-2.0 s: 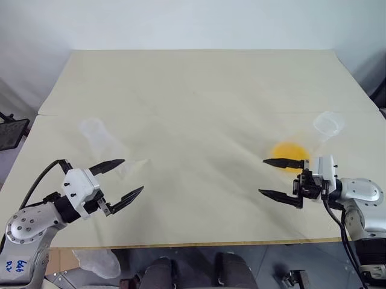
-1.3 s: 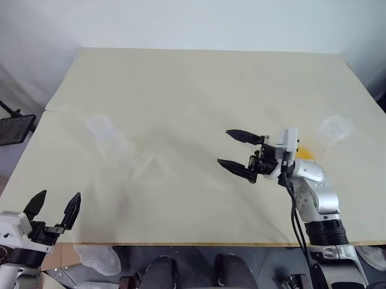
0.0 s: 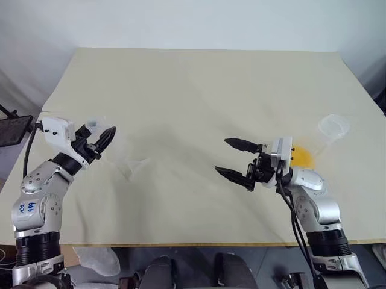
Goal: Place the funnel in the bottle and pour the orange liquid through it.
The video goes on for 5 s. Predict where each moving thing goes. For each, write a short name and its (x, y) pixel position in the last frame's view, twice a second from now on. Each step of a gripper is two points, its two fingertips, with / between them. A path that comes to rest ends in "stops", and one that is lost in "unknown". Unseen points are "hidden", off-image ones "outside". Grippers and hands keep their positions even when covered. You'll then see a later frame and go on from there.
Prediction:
small translucent plastic bottle: (109, 140) (125, 99) (217, 136) (218, 143) stops
clear plastic funnel: (133, 168) (133, 168) (133, 168) (133, 168) (133, 168) (133, 168) (133, 168) (133, 168) (136, 169) (145, 140) (203, 101)
left gripper: (94, 123)/(116, 126) (115, 79)/(135, 90) (221, 119)/(230, 134) (226, 124)/(235, 148) (160, 145)/(177, 164) (95, 165)/(120, 180) (99, 186)/(125, 200) (145, 173)/(168, 184) (142, 168)/(147, 168) (144, 138)/(147, 140) (200, 105)/(203, 110)
right gripper: (224, 140)/(215, 167) (235, 137)/(223, 164) (282, 151)/(264, 175) (281, 158)/(261, 180) (253, 156)/(240, 183) (225, 153)/(219, 186) (216, 158)/(214, 190) (227, 161)/(222, 193) (229, 162)/(222, 193) (252, 151)/(238, 177) (293, 146)/(268, 163)

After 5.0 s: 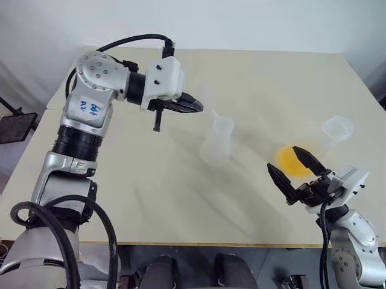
clear plastic funnel: (203, 101) (220, 117) (224, 118) (228, 120) (222, 120) (221, 120) stops
large clear conical flask: (310, 148) (310, 148) (310, 148) (310, 148) (310, 148) (311, 148) (313, 148) (297, 134) (278, 116) (270, 88) (266, 73)
left gripper: (200, 105)/(203, 110) (212, 116)/(215, 120) (188, 128)/(195, 142) (163, 141)/(175, 163) (174, 144)/(185, 171) (179, 146)/(192, 173) (182, 146)/(196, 174) (181, 140)/(196, 167) (181, 132)/(197, 160) (183, 129)/(200, 156) (185, 129)/(201, 155)
right gripper: (293, 146)/(268, 163) (284, 150)/(259, 166) (314, 158)/(285, 170) (344, 165)/(310, 175) (371, 158)/(338, 162) (361, 139)/(330, 140) (340, 126)/(312, 125) (317, 108)/(290, 112) (290, 88)/(266, 98) (252, 68)/(235, 91) (238, 64)/(229, 90)

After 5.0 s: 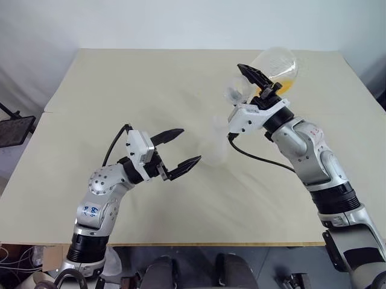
large clear conical flask: (266, 73) (267, 72) (269, 70) (268, 69) (266, 69) (263, 69) (262, 68) (262, 65) stops
right gripper: (238, 64)/(229, 90) (237, 66)/(230, 92) (236, 68)/(231, 94) (234, 70)/(229, 95) (231, 72)/(227, 96) (229, 73)/(226, 97) (227, 73)/(224, 97) stops

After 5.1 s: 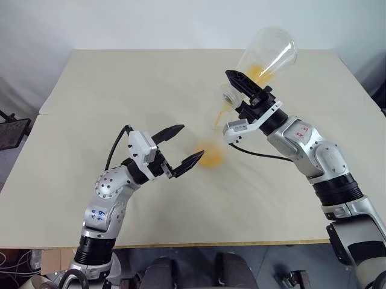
large clear conical flask: (262, 63) (262, 63) (262, 62) (262, 61) (263, 61) (264, 60) (265, 60) (266, 59) (262, 63) (283, 71) (323, 139)
right gripper: (226, 71)/(224, 95) (226, 71)/(224, 95) (226, 71)/(224, 95) (226, 70)/(224, 95) (227, 72)/(225, 96) (227, 70)/(226, 95) (228, 70)/(227, 95) (229, 70)/(228, 94) (227, 68)/(224, 92) (279, 46)/(255, 64) (344, 113)/(320, 114)

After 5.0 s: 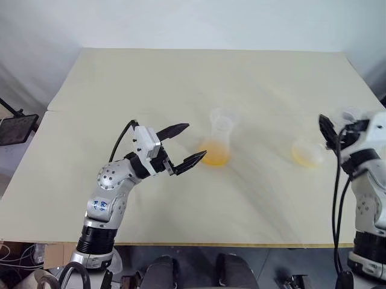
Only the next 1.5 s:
large clear conical flask: (323, 139) (330, 148) stops
left gripper: (189, 124)/(207, 151) (191, 126)/(207, 153) (188, 126)/(204, 152) (177, 125)/(194, 149)
right gripper: (344, 113)/(320, 114) (359, 131)/(330, 127) (358, 123)/(327, 120) (380, 75)/(343, 79)

